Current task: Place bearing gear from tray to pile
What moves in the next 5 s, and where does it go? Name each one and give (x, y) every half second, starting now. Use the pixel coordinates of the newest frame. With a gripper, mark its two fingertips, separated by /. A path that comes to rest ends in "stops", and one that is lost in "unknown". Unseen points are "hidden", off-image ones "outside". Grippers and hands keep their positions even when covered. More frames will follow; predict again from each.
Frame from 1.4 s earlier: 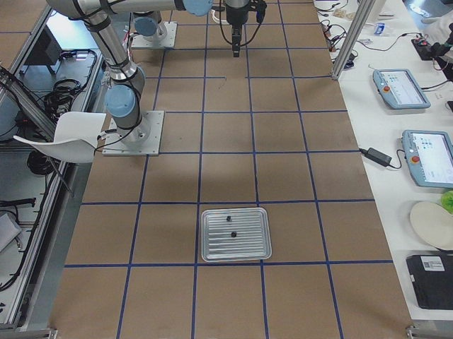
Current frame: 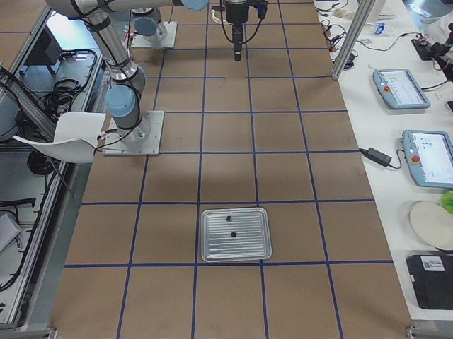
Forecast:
robot's right gripper: (238, 49)/(238, 60) (243, 70)/(245, 83) (242, 120)/(250, 138) (233, 186)/(245, 206) (226, 214)/(243, 231) (234, 224)/(254, 232) (230, 229)/(248, 237) (226, 233)/(242, 241) (228, 235)/(239, 241) (229, 236)/(235, 239) (229, 235)/(235, 238)

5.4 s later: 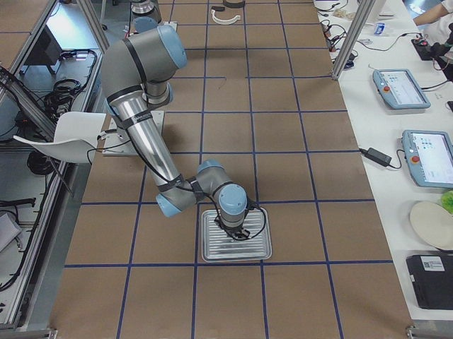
small black bearing gear: hidden hidden hidden (247, 179) (251, 122) (247, 84) (239, 73) (238, 73) (237, 73) hidden hidden
robot's left gripper: outside outside outside outside outside outside outside outside outside (243, 9)/(242, 19) (242, 36)/(241, 45)
robot's right gripper: (229, 234)/(235, 238) (229, 233)/(234, 236) (233, 224)/(238, 228) (250, 174)/(254, 177) (255, 114)/(258, 117) (246, 78)/(247, 81) (236, 70)/(236, 73) (240, 64)/(241, 73) (253, 69)/(256, 81) (253, 97)/(259, 111) (243, 144)/(254, 160)

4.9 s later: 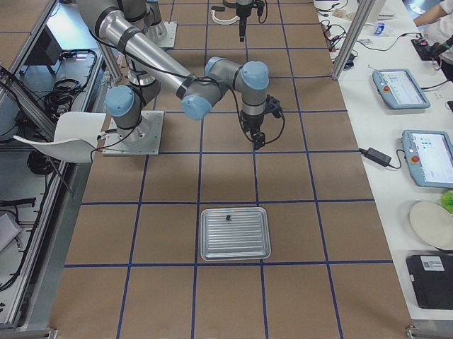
small black bearing gear: hidden (236, 73) (236, 73) (236, 73) (236, 74) (241, 62) (245, 50) (250, 38) hidden hidden hidden
small black bearing gear: (229, 218) (229, 218) hidden hidden hidden hidden hidden (244, 186) (246, 131) (246, 80) (239, 68)
robot's left gripper: (243, 29)/(242, 39) (240, 49)/(239, 58) (239, 62)/(237, 72) (237, 66)/(235, 76) (237, 68)/(235, 76) (236, 72)/(236, 75) (240, 66)/(239, 68) (250, 33)/(250, 35) outside/(253, 2) outside (238, 4)/(238, 7)
robot's right gripper: (247, 131)/(257, 147) (226, 181)/(242, 196) (216, 209)/(232, 220) (220, 213)/(231, 221) (223, 215)/(231, 220) (226, 218)/(229, 221) (227, 218)/(230, 220) (239, 181)/(241, 183) (245, 116)/(247, 118) (244, 78)/(244, 80) (237, 66)/(238, 68)

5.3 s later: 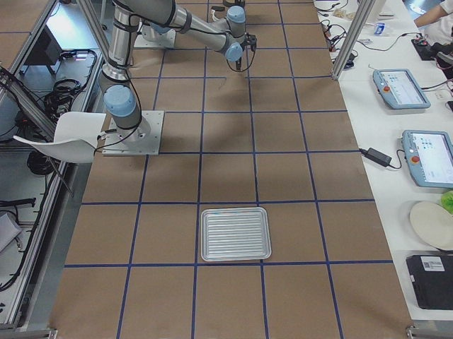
robot's left gripper: (235, 7)/(235, 9) (231, 10)/(231, 12) (229, 9)/(229, 11) (231, 6)/(231, 12) outside/(248, 3) outside/(260, 7) (257, 19)/(257, 29) (250, 36)/(249, 45) (243, 49)/(242, 58) (241, 57)/(239, 66) (239, 61)/(237, 69)
robot's right gripper: (238, 65)/(238, 69) (247, 51)/(249, 62) (243, 41)/(246, 53) (233, 47)/(236, 60) (242, 46)/(245, 59) stops

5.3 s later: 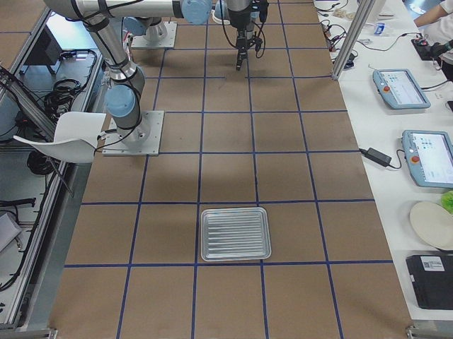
robot's left gripper: (238, 63)/(237, 69) (240, 63)/(240, 66) (249, 38)/(249, 41) (251, 4)/(252, 6) outside outside outside (236, 5)/(235, 7) (234, 9)/(233, 11) (232, 9)/(231, 10) (229, 10)/(228, 11)

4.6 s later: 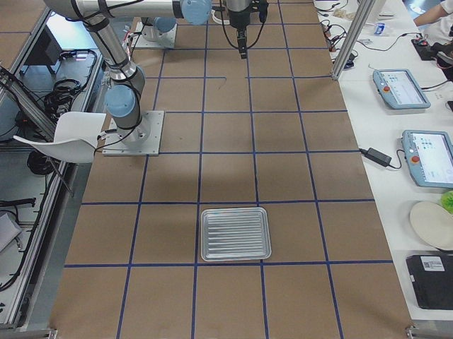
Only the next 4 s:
robot's left gripper: (232, 9)/(231, 11) (229, 9)/(228, 11) (228, 9)/(227, 10) (230, 5)/(228, 9) outside/(233, 0) outside outside outside outside

